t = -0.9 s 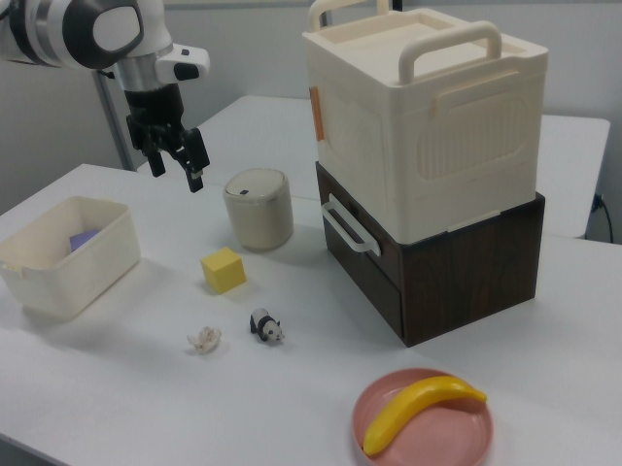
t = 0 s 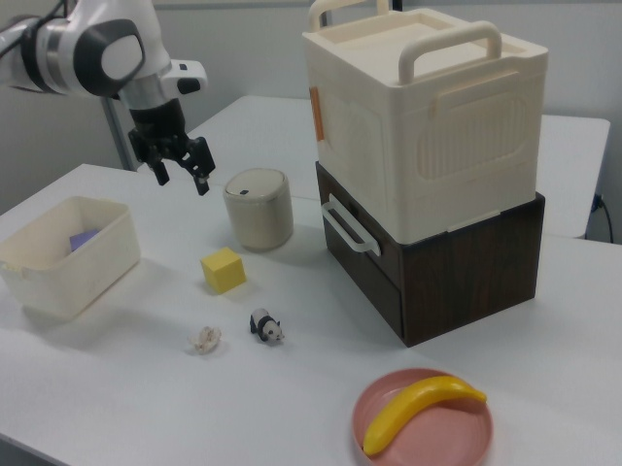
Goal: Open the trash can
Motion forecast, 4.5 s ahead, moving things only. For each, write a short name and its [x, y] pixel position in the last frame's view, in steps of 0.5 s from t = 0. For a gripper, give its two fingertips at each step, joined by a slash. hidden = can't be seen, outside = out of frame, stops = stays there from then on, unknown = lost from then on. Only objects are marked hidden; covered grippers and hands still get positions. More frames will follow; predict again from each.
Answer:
gripper: [206, 192]/[169, 184] [223, 188]/[215, 187] [242, 177]/[242, 177] [246, 180]/[246, 179] [249, 179]/[249, 179] [251, 191]/[251, 191] [240, 150]/[238, 150] [203, 156]/[169, 152] [213, 185]/[173, 176] [216, 192]/[177, 181]

